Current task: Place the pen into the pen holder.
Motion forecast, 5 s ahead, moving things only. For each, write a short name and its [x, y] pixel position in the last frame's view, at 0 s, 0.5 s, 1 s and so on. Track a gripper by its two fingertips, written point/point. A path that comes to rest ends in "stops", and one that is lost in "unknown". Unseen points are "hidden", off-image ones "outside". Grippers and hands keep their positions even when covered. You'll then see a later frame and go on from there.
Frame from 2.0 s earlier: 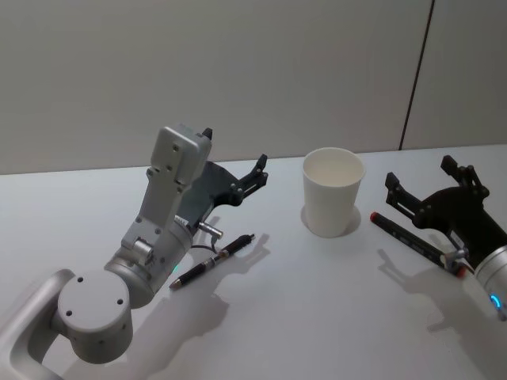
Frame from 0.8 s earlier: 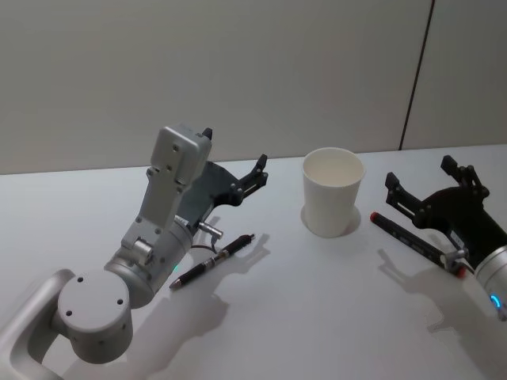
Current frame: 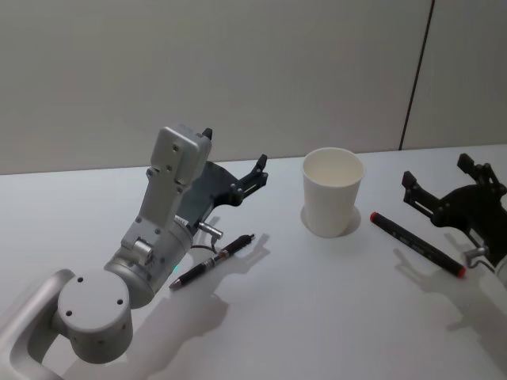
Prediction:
robot's right gripper: [408, 175]/[461, 157] [428, 182]/[482, 164] [444, 191]/[497, 172] [444, 199]/[495, 179] [432, 210]/[480, 188] [415, 220]/[461, 197] [401, 230]/[445, 207] [393, 238]/[435, 215] [383, 241]/[425, 218] [381, 243]/[423, 221] [381, 248]/[423, 226]

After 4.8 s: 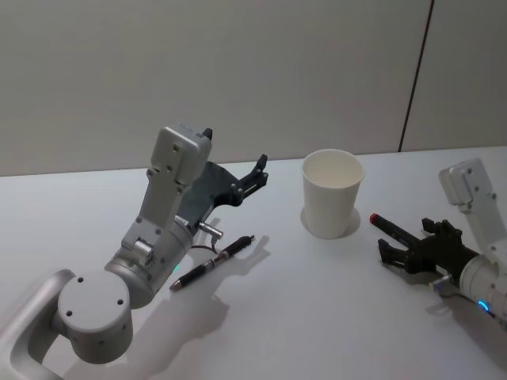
black marker with red ends: [417, 246] [417, 248] [419, 248] [419, 249] [416, 251] [414, 251] [413, 249] [412, 248] [412, 244] [416, 215] [421, 170]
robot's right gripper: [381, 246]/[423, 224] [381, 250]/[423, 229] [384, 250]/[417, 234] [387, 249]/[413, 237] [388, 249]/[410, 239] [391, 246]/[409, 238] [396, 241]/[410, 236] [399, 239]/[409, 235] [400, 237]/[409, 233] [403, 212]/[412, 208] [411, 173]/[420, 169]

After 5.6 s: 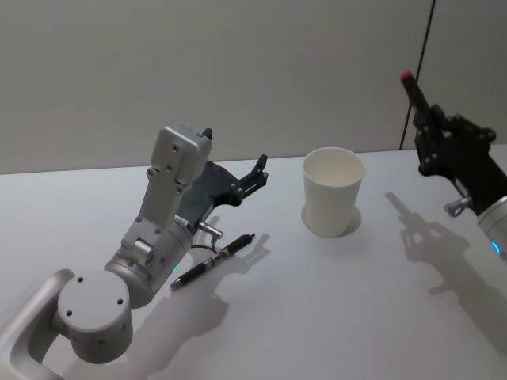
black marker with red ends: [428, 116] [411, 83] [382, 81] [353, 86] [330, 92] [317, 100] [317, 118] [323, 141] [329, 165] [331, 169] [334, 171]
robot's right gripper: [419, 112]/[430, 108] [403, 78]/[414, 73] [373, 78]/[383, 73] [343, 82]/[353, 77] [321, 88]/[330, 82] [308, 97]/[317, 92] [302, 103]/[313, 97] [290, 110]/[320, 91] [287, 109]/[333, 82] [313, 92]/[363, 68] [339, 92]/[390, 71]

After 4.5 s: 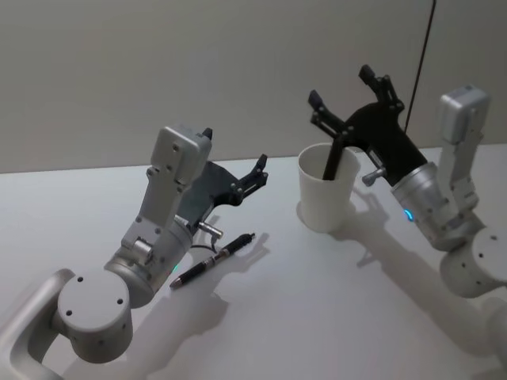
robot's left gripper: [210, 133]/[261, 159] [210, 133]/[261, 159] [210, 133]/[261, 159] [210, 133]/[261, 159] [210, 133]/[261, 159] [210, 133]/[261, 159] [205, 136]/[255, 163] [198, 151]/[245, 180] [194, 174]/[238, 204] [197, 193]/[237, 225] [199, 215]/[236, 250]
robot's right gripper: [313, 92]/[363, 68] [339, 92]/[390, 71] [355, 114]/[407, 95] [377, 150]/[430, 133] [390, 175]/[443, 158] stops

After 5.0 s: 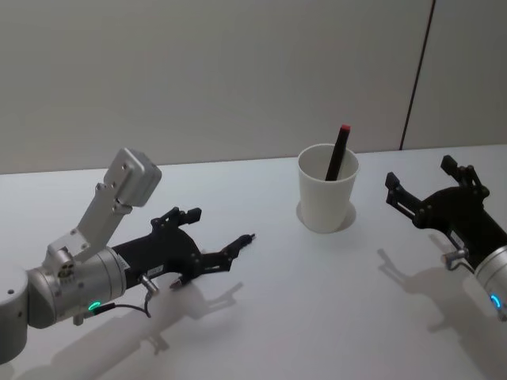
robot's left gripper: [199, 215]/[236, 250] [193, 236]/[227, 270] [185, 245]/[220, 276] [180, 249]/[215, 278] [177, 249]/[212, 278] [176, 249]/[211, 278] [181, 252]/[215, 282] [183, 254]/[218, 284] [189, 257]/[215, 281] [195, 265]/[206, 274] [197, 267]/[202, 272]

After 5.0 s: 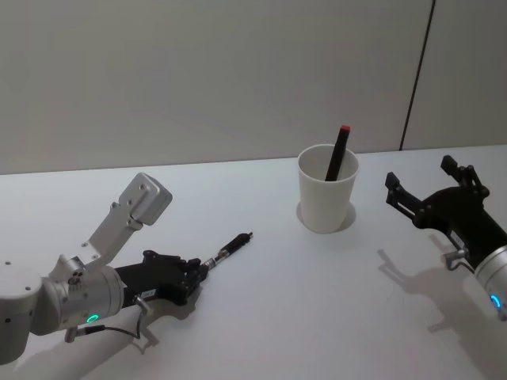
black retractable pen: [214, 260] [215, 247] [204, 195] [200, 150] [219, 125] [253, 122] [281, 125] [294, 127] [298, 127] stops
robot's left gripper: [197, 267]/[202, 272] [198, 255]/[203, 260] [188, 212]/[194, 215] [179, 164]/[185, 168] [203, 139]/[209, 143] [245, 143]/[251, 148] [269, 143]/[275, 148] [276, 143]/[282, 148] stops
robot's right gripper: [390, 176]/[443, 159] [390, 176]/[443, 159] [390, 176]/[443, 159] [390, 176]/[443, 159] [390, 176]/[443, 159] [390, 176]/[443, 159] [390, 176]/[443, 159] [391, 177]/[444, 160] [396, 178]/[448, 162] [401, 168]/[448, 159] [395, 150]/[436, 147]

